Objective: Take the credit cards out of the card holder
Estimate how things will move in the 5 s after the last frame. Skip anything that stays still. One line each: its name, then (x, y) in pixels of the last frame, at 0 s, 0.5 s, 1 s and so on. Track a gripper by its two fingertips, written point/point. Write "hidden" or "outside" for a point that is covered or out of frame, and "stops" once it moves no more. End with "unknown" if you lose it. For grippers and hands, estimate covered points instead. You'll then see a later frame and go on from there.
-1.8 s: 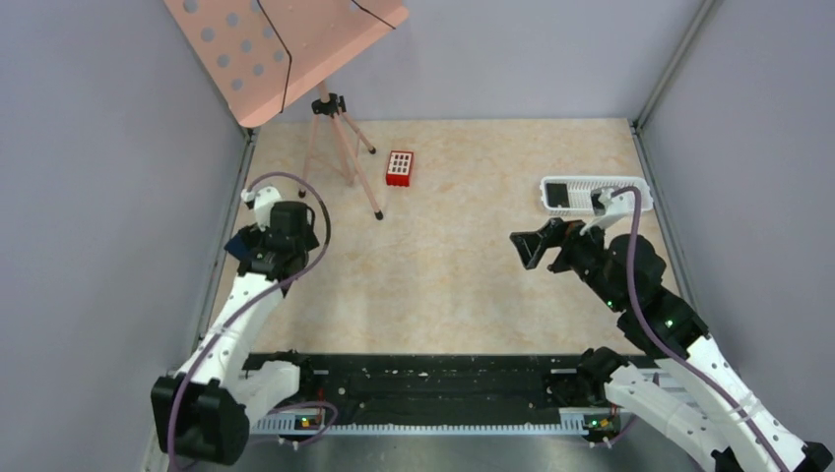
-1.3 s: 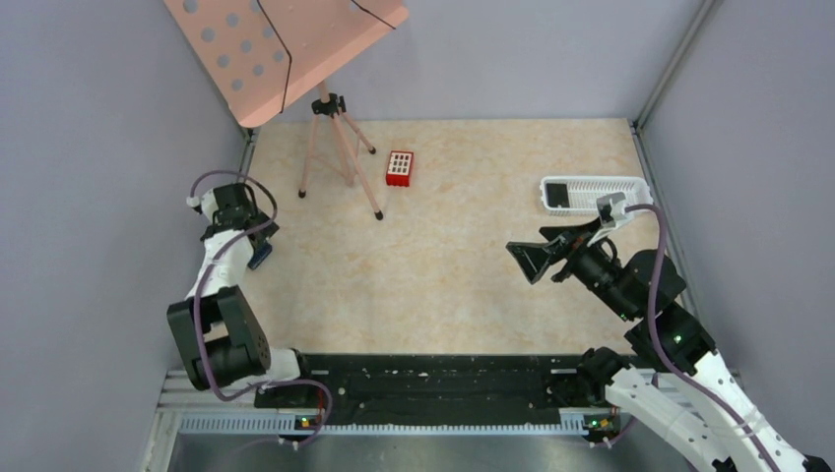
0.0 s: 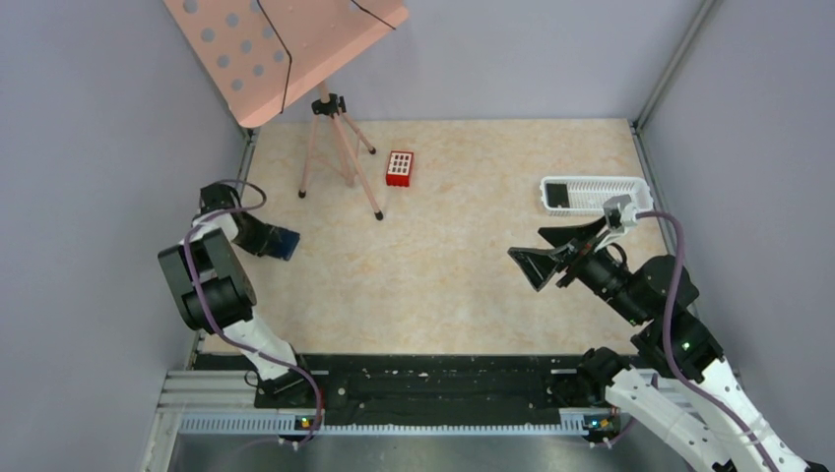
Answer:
dark blue card holder: (279, 243) (347, 262) (400, 295) (411, 303) (411, 303) (411, 303) (411, 303) (411, 303) (412, 304) (424, 303) (427, 305)
robot's left gripper: (276, 249)/(281, 242) (337, 266)/(343, 260) (404, 305)/(412, 301) (378, 278)/(400, 271) (326, 285)/(360, 274) (304, 280)/(334, 268) (303, 280)/(333, 268) (309, 282)/(338, 271) (349, 295)/(378, 289) (383, 305)/(410, 300) (398, 305)/(424, 300)
robot's right gripper: (511, 246)/(537, 229) (518, 246)/(545, 230) (514, 245)/(541, 237) (485, 266)/(500, 267) (428, 286)/(446, 281) (405, 294)/(421, 289) (408, 297)/(420, 293) (419, 295)/(419, 295) (428, 293)/(428, 293) (444, 297)/(444, 297) (448, 300)/(448, 300)

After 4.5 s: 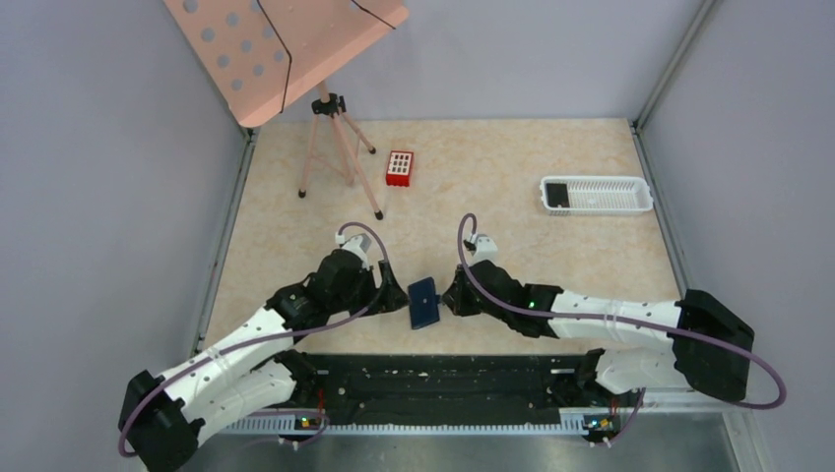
robot's left gripper: (382, 305)/(409, 300) (397, 305)/(424, 300) (406, 307)/(432, 305) (402, 301)/(420, 300) (406, 311)/(406, 311) (406, 317)/(406, 317) (413, 308)/(413, 308) (412, 311)/(412, 311) (406, 316)/(406, 316) stops
robot's right gripper: (444, 297)/(444, 297) (448, 301)/(448, 301) (445, 299)/(445, 299) (461, 297)/(461, 297) (473, 299)/(481, 299) (446, 293)/(451, 292) (426, 299)/(433, 297) (430, 298)/(439, 297) (437, 312)/(451, 310) (437, 314)/(455, 313) (425, 315)/(439, 313)

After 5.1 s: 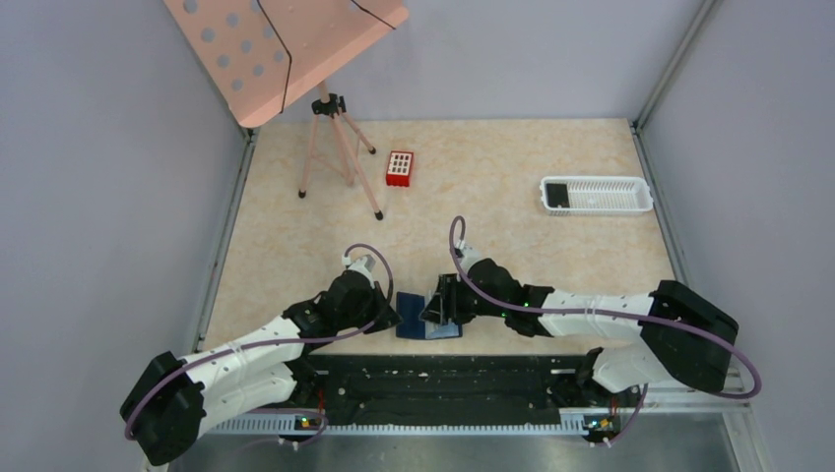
robot's right gripper: (421, 315)/(433, 313) (421, 318)/(435, 315) (438, 310)/(453, 309) (440, 314)/(455, 314) (441, 313)/(455, 313) (438, 315)/(452, 315) (444, 315)/(457, 315) (442, 315)/(454, 316) (437, 314)/(446, 315) (429, 314)/(439, 314) (430, 313)/(437, 313)

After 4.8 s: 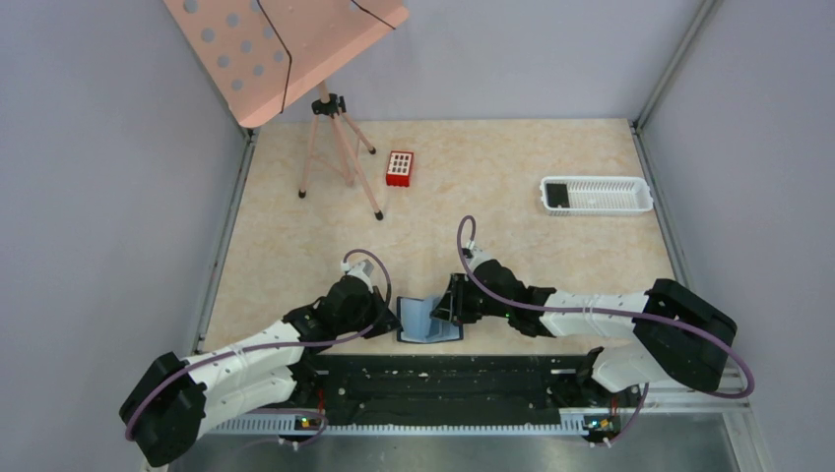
robot's left gripper: (402, 325)/(402, 325) (402, 325)/(402, 325) (402, 325)/(403, 325) (397, 327)/(404, 324) (386, 320)/(400, 316) (385, 321)/(401, 315) (394, 322)/(396, 322) stops
robot's right gripper: (431, 314)/(437, 314) (430, 312)/(433, 312) (427, 313)/(429, 312) (428, 315)/(430, 315) (429, 315)/(429, 315) (429, 316)/(429, 316) (422, 317)/(423, 317) (417, 318)/(420, 318) (419, 319)/(423, 318) (435, 306)/(439, 306) (415, 314)/(418, 314)

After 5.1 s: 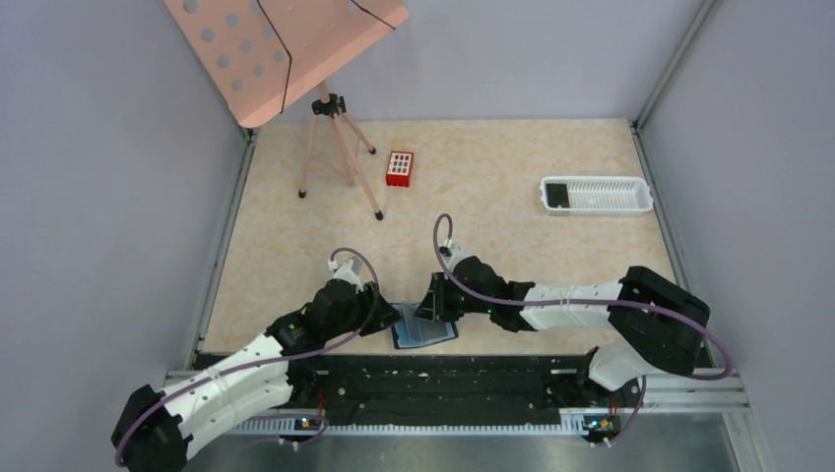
dark blue card holder: (424, 323) (424, 323) (424, 323) (428, 323) (431, 317) (433, 316) stops
robot's left gripper: (393, 319)/(403, 315) (394, 321)/(407, 316) (395, 321)/(407, 316) (405, 319)/(405, 319) (408, 314)/(408, 314) (410, 312)/(410, 312) (411, 313)/(411, 313) (411, 312)/(411, 312) (407, 312)/(407, 312) (411, 311)/(411, 311) (414, 309)/(414, 309)
robot's right gripper: (414, 314)/(417, 314) (411, 317)/(414, 317) (411, 319)/(414, 318) (420, 319)/(426, 319) (429, 313)/(434, 313) (424, 313)/(428, 312) (429, 314)/(429, 314) (434, 312)/(434, 312) (443, 312)/(443, 312) (438, 309)/(440, 308) (433, 305)/(435, 304)

